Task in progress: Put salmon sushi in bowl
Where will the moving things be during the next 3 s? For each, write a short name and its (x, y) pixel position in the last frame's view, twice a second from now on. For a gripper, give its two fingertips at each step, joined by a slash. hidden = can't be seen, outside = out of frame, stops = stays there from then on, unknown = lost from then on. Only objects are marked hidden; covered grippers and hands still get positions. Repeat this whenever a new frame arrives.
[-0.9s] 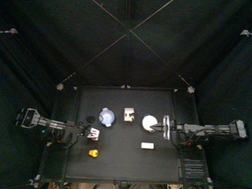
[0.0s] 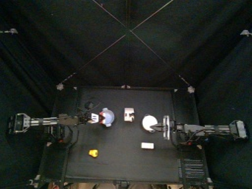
salmon sushi: (102, 117) (104, 115) (106, 114) (107, 117) stops
robot's left gripper: (101, 118)/(106, 119) (98, 109)/(104, 111) (104, 112)/(110, 114) (106, 115)/(112, 117) stops

